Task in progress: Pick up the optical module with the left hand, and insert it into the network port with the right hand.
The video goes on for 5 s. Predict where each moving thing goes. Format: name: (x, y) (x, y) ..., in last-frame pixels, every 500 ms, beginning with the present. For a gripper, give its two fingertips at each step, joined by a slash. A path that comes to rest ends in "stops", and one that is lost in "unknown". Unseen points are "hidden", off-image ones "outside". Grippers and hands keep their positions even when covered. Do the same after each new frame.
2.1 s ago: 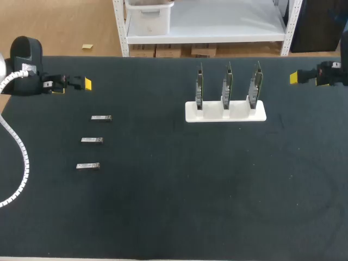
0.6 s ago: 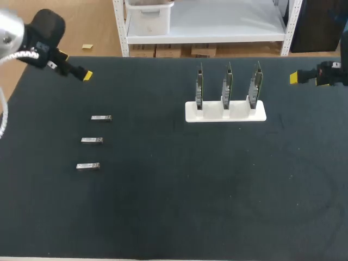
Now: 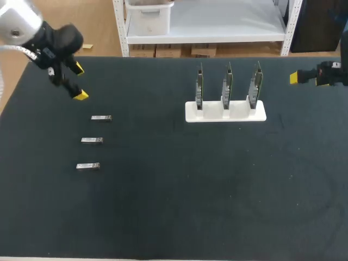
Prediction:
silver optical module: (101, 118) (101, 118) (101, 118) (101, 118) (101, 118) (102, 117) (104, 114) (103, 96) (97, 54) (103, 19) (130, 13)
robot's left gripper: (80, 74)/(84, 97) (89, 88)/(86, 112) (92, 98)/(88, 122) (95, 106)/(91, 129) (96, 107)/(93, 129) (96, 108)/(93, 129) (95, 116)/(95, 121) (102, 101)/(103, 104) (89, 55)/(91, 58) (100, 28)/(102, 30) (131, 21)/(132, 23)

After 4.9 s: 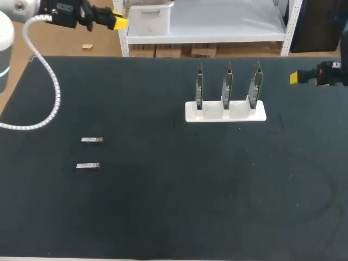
silver optical module: (125, 11) (151, 18) (177, 26) (196, 33) (203, 40) (203, 45) (203, 50) (202, 55) stops
robot's left gripper: (124, 21)/(125, 24) (154, 24)/(154, 27) (177, 34)/(178, 37) (197, 40)/(198, 43) (203, 48)/(204, 50) (203, 55)/(203, 57) (203, 58)/(204, 61) (203, 62)/(203, 65) stops

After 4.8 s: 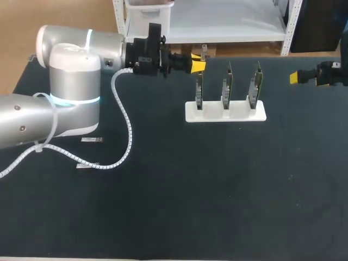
robot's right gripper: (294, 81)/(318, 82) (294, 81)/(318, 82) (291, 77)/(315, 76) (278, 55)/(296, 44) (246, 52)/(253, 33) (235, 58)/(230, 40) (225, 52)/(220, 36) (215, 55)/(212, 38) (211, 58)/(207, 41) (205, 60)/(202, 43) (204, 60)/(201, 43)

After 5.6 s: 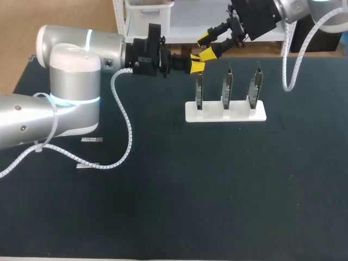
robot's left gripper: (203, 63)/(203, 66) (203, 63)/(203, 66) (202, 60)/(204, 70) (193, 58)/(196, 77) (188, 64)/(191, 83) (189, 70)/(190, 89) (188, 71)/(189, 90) (191, 71)/(191, 91) (192, 74)/(191, 93) (190, 75)/(188, 94) (189, 75)/(188, 93)

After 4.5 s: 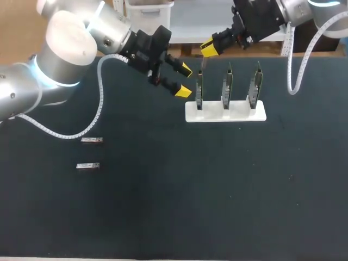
silver optical module: (204, 59) (203, 59) (203, 59) (202, 59) (200, 60) (199, 62) stops
robot's right gripper: (204, 52)/(204, 50) (203, 53)/(203, 50) (203, 52)/(203, 50) (203, 53)/(202, 50) (201, 54)/(200, 51) (200, 57)/(199, 54) stops

